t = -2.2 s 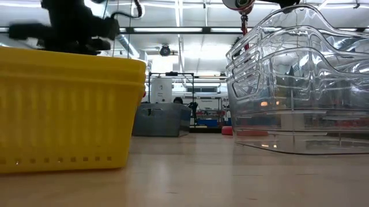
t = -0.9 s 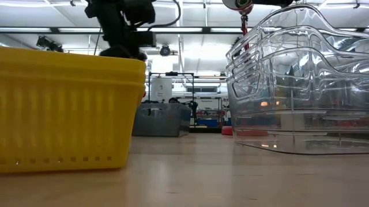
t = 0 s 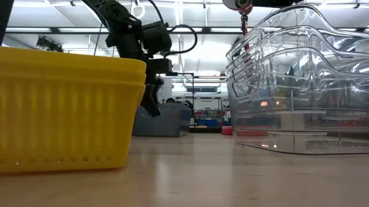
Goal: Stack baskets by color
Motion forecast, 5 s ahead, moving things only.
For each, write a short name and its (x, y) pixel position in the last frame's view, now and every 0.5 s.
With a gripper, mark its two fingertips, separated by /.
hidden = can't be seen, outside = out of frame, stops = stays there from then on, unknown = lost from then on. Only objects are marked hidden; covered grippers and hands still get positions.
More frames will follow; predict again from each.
gray plastic basket: (162, 120) (171, 98) (144, 74) (118, 84) (120, 110) (121, 116) stops
robot's left gripper: (158, 112)/(156, 113) (166, 90)/(166, 90) (141, 67)/(141, 67) (118, 87)/(118, 87) (119, 92)/(119, 92) (122, 91)/(120, 91) (102, 85)/(98, 85) (77, 94)/(73, 96) (58, 111)/(54, 114) (61, 113)/(61, 113) (88, 76)/(88, 76)

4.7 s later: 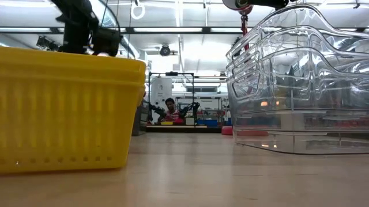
robot's left gripper: (71, 101)/(71, 101) (103, 68)/(103, 68) (105, 78)/(105, 78) (106, 86)/(102, 87) (108, 76)/(105, 75) (108, 83)/(108, 83) (96, 82)/(96, 82) (100, 80)/(95, 79) (131, 79)/(129, 79) (143, 60)/(142, 59) (136, 41)/(136, 40)
robot's right gripper: outside/(247, 0) outside/(247, 1) outside/(247, 0) outside/(248, 1) outside/(247, 1) outside outside outside outside/(248, 0) (256, 7)/(254, 13) (268, 41)/(270, 44)

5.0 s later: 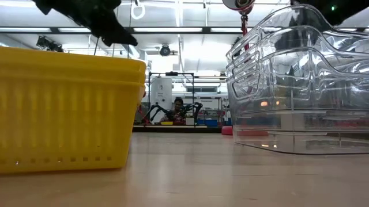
stack of clear plastic bins: (304, 85) (304, 85) (308, 85) (324, 83) stops
robot's left gripper: (136, 41)/(136, 40) (132, 35)/(132, 33) (126, 24)/(125, 22) (118, 33)/(117, 31) (107, 36)/(105, 34) (100, 41)/(99, 39) stops
robot's right gripper: (268, 41)/(270, 44) (272, 79)/(276, 77) (272, 97)/(274, 94) (270, 87)/(272, 87) (270, 72)/(269, 76) (276, 64)/(273, 69) (271, 61)/(270, 67) stops

